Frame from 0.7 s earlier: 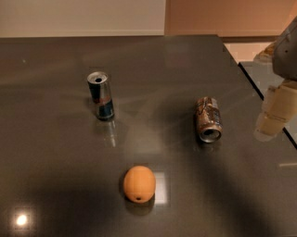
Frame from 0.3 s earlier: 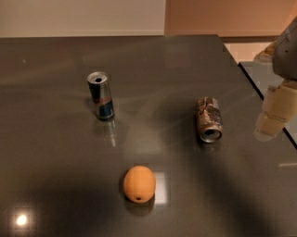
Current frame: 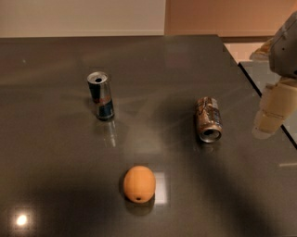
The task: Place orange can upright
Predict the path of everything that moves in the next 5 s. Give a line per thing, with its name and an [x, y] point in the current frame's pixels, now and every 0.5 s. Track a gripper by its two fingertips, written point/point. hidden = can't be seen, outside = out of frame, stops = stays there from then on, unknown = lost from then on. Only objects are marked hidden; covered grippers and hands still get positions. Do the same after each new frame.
orange soda can: [209, 119] [209, 119] [209, 119] [209, 119] [209, 119] [209, 119] [209, 119] [209, 119] [208, 119] [208, 113] [204, 102]
robot gripper: [251, 57]/[259, 136] [226, 60]/[253, 134] [209, 63]/[249, 132] [195, 70]/[248, 132] [180, 86]/[247, 134] [175, 102]/[248, 134] [172, 113]/[246, 135] [175, 122]/[239, 134] [189, 130]/[222, 133] [191, 122]/[221, 128] [185, 105]/[213, 117]

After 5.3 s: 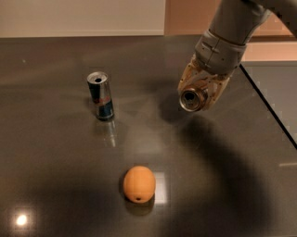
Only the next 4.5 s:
orange soda can: [201, 93] [201, 97] [200, 102] [195, 108] [190, 110] [192, 109] [194, 112] [197, 113] [200, 114] [202, 115]
robot gripper: [180, 92]/[206, 109] [181, 89]/[200, 112] [183, 87]/[195, 114] [185, 89]/[187, 114] [187, 89]/[183, 112] [192, 89]/[185, 112] [196, 92]/[189, 113] [200, 94]/[194, 117] [203, 95]/[196, 118] [206, 96]/[198, 119]

